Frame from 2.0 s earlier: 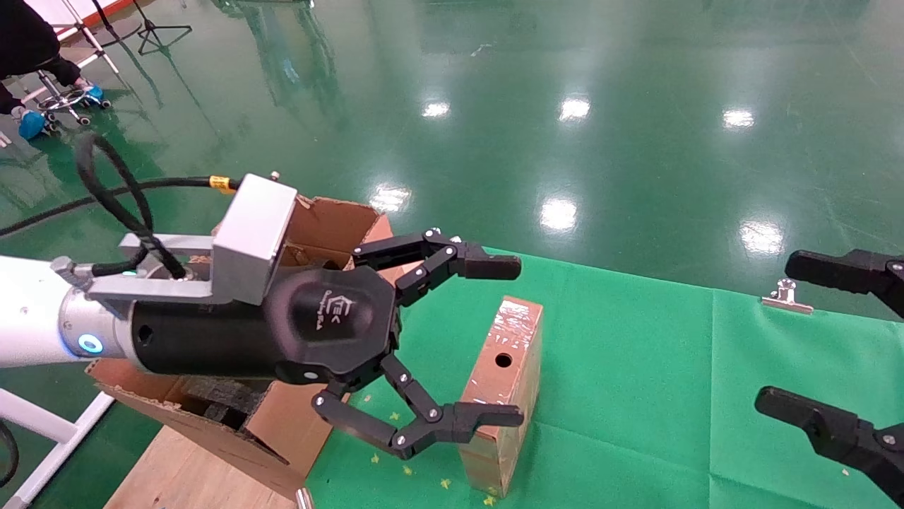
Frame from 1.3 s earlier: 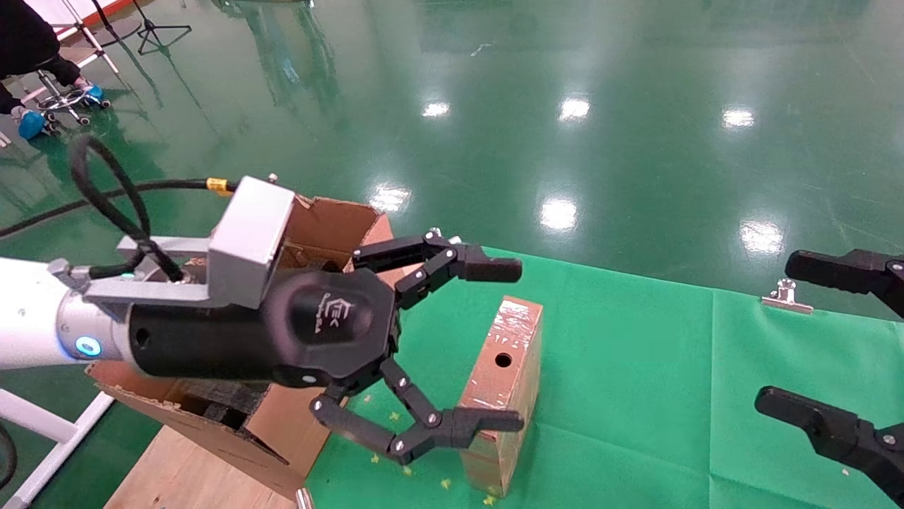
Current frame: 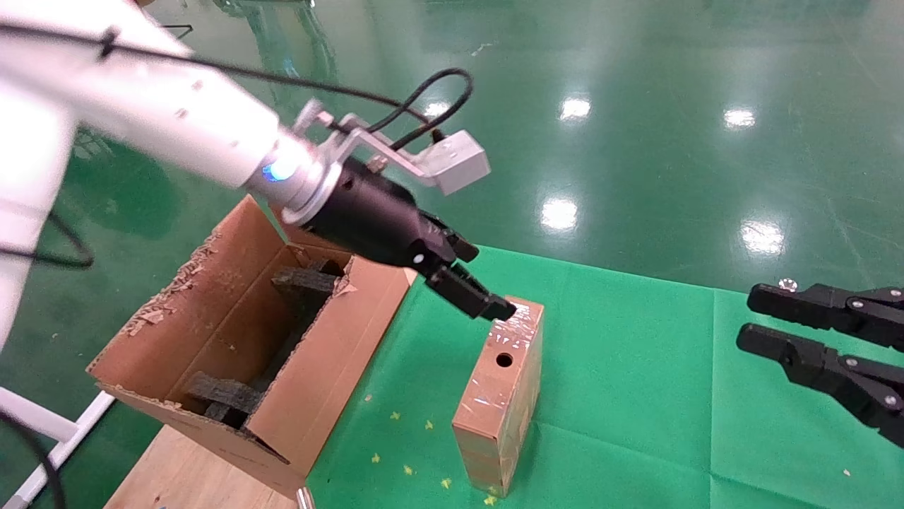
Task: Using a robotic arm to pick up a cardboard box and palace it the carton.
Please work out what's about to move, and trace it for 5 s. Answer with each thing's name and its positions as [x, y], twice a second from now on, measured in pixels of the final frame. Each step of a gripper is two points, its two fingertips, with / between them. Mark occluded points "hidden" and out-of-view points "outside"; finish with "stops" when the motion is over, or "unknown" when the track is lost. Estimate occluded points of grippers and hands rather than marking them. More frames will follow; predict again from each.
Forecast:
small brown cardboard box: [500, 394] [500, 394] [500, 394] [500, 394] [500, 394] [491, 394] [475, 392] [367, 144] [220, 243] [219, 271] [217, 300]
robot's left gripper: [515, 318]/[492, 265] [537, 348]/[499, 303] [539, 381]/[500, 335] [539, 382]/[502, 334] [538, 381]/[503, 336] [535, 378]/[507, 342] [502, 325]/[489, 308] [373, 144]/[362, 133] [249, 198]/[238, 188] [214, 243]/[203, 234] [202, 262]/[191, 254]
robot's right gripper: [896, 383]/outside [895, 359]/[897, 348] [895, 357]/[896, 350] [895, 357]/[897, 350] [895, 361]/[898, 346] [897, 383]/outside outside outside stops

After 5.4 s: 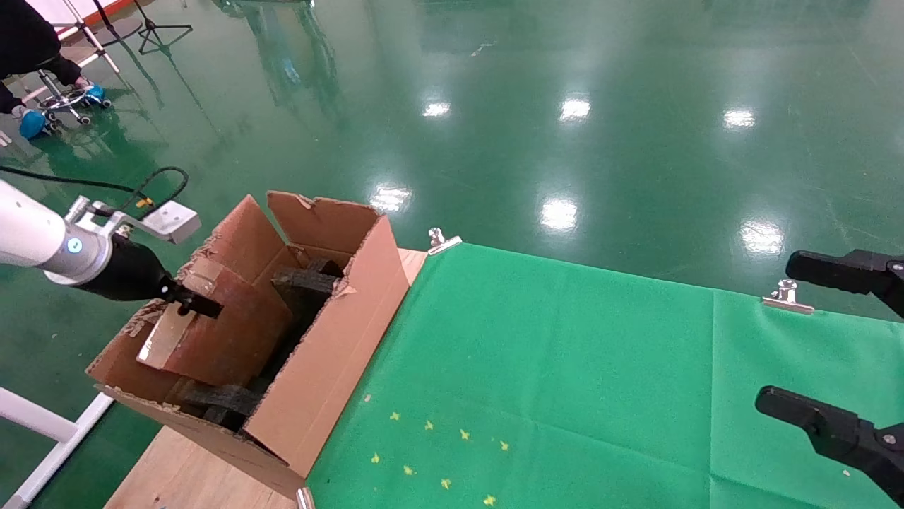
small brown cardboard box: [216, 322] [218, 323] [236, 337] [263, 357] [263, 356] [263, 356] [263, 356] [263, 356] [263, 356] hidden hidden
robot's left gripper: [213, 299]/[203, 293] [217, 307]/[207, 301] [219, 307]/[204, 298] [249, 254]/[221, 238] [270, 211]/[234, 190] [315, 224]/[282, 201] [405, 245]/[380, 214] [469, 272]/[449, 223] [505, 319]/[493, 241] [515, 405]/[515, 280] [515, 409]/[516, 282]

